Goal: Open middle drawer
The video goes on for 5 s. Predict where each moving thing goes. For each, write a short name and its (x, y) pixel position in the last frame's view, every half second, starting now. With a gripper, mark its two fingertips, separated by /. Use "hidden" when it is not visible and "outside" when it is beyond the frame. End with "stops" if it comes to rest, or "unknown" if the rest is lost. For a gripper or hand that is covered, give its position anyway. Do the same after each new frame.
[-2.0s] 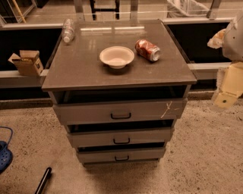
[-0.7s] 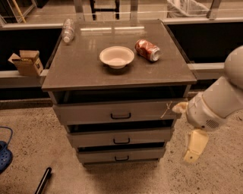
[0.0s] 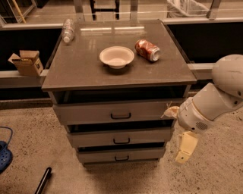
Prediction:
robot gripper: (164, 113)/(178, 163) (145, 122)/(151, 170) (137, 127)/(139, 172) (128, 135)/(131, 179) (120, 144)/(123, 189) (118, 144)/(121, 188) (121, 139)/(123, 180) (126, 132)/(126, 172) (128, 128)/(129, 165) (130, 123)/(132, 158) (131, 124)/(132, 153)

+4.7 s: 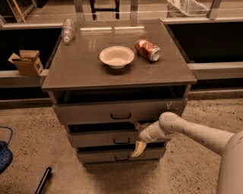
grey drawer with black handle: (121, 136) (121, 136) (121, 139) (121, 142) (121, 144) (121, 145) (121, 146) (121, 146) (121, 146) (122, 149) (122, 151)
robot gripper: (131, 122)/(133, 156) (130, 126)/(131, 152) (128, 134)/(129, 158) (124, 143)/(127, 168) (123, 145)/(127, 174) (123, 143)/(129, 178) (123, 142)/(131, 182) (129, 143)/(141, 183) (134, 150)/(142, 177) (138, 155)/(143, 174) (143, 160)/(150, 177)

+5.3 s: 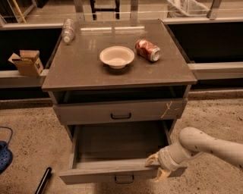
grey drawer with black handle: (123, 153) (123, 153) (123, 153) (123, 153) (123, 153) (123, 153) (123, 153) (123, 153) (123, 153) (123, 156) (123, 159)
robot gripper: (146, 164)/(156, 180) (147, 157)/(166, 191) (147, 151)/(171, 192) (141, 143)/(165, 186) (134, 139)/(153, 173) (136, 144)/(145, 158) (140, 147)/(141, 149) (141, 152)/(142, 155) (141, 157)/(142, 160) (139, 143)/(148, 169) (140, 140)/(151, 174)

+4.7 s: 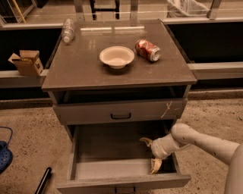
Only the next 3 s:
robot gripper: (140, 139)/(151, 174) (140, 140)/(151, 174) (141, 146)/(149, 173) (142, 153)/(147, 173) (142, 149)/(148, 178) (143, 145)/(151, 182) (143, 143)/(152, 183)

